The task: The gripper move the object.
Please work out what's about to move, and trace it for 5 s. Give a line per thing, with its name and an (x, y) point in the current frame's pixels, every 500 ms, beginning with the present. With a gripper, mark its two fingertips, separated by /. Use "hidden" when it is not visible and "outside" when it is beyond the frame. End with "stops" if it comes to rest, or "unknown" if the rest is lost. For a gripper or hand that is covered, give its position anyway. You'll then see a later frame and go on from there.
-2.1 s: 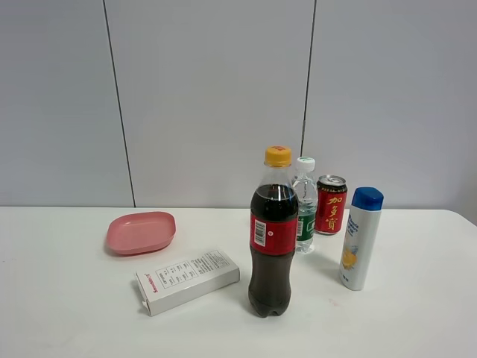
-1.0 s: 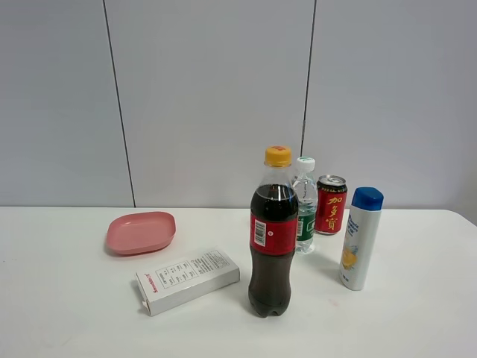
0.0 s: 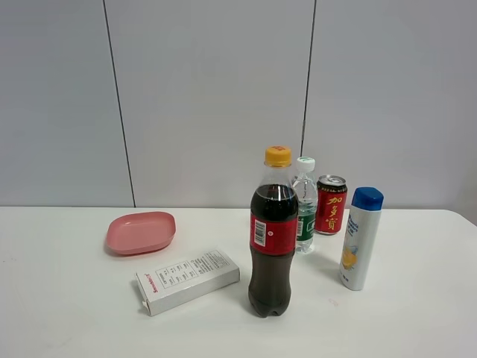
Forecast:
black robot gripper: outside outside (123, 152)/(121, 148) (199, 228)/(194, 214) (242, 237)/(230, 200) (253, 248)/(238, 203) (232, 220)/(214, 171) (211, 175)/(193, 139) (227, 198)/(215, 181) (236, 245)/(203, 213) (268, 233)/(232, 202)

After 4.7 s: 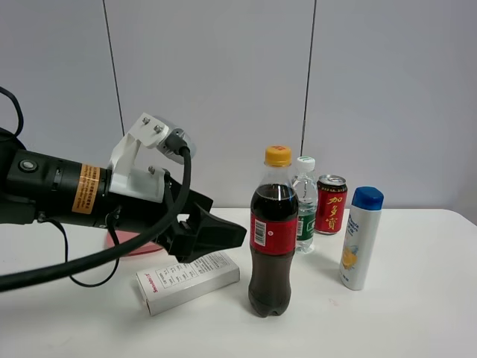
cola bottle with yellow cap: (273, 233) (273, 233) (273, 233) (273, 233) (273, 233) (273, 233) (275, 233) (275, 233) (264, 166) (225, 93) (155, 101)
black robot gripper: (244, 237)/(211, 206) (284, 230)/(248, 199) (293, 232)/(256, 201) (301, 235)/(264, 204) (310, 237)/(273, 206) (312, 242)/(275, 210) (312, 244)/(281, 215) (310, 243)/(286, 217) (297, 171)/(280, 152) (258, 89)/(247, 78) (188, 87)/(176, 79)

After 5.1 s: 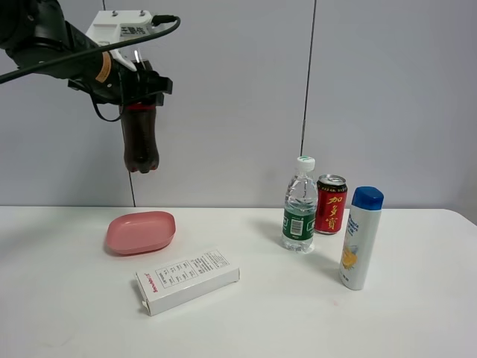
cola bottle with yellow cap: (138, 103) (89, 125) (73, 148) (65, 159) (61, 171) (63, 174) (67, 174) (71, 179) stops
black robot gripper: (171, 87)/(160, 80) (116, 115)/(110, 105) (98, 143)/(89, 133) (90, 151)/(79, 142) (86, 163)/(74, 154) (89, 168)/(76, 157) (92, 168)/(79, 158) (96, 175)/(81, 162) (102, 166)/(70, 154) (90, 128)/(58, 119) outside

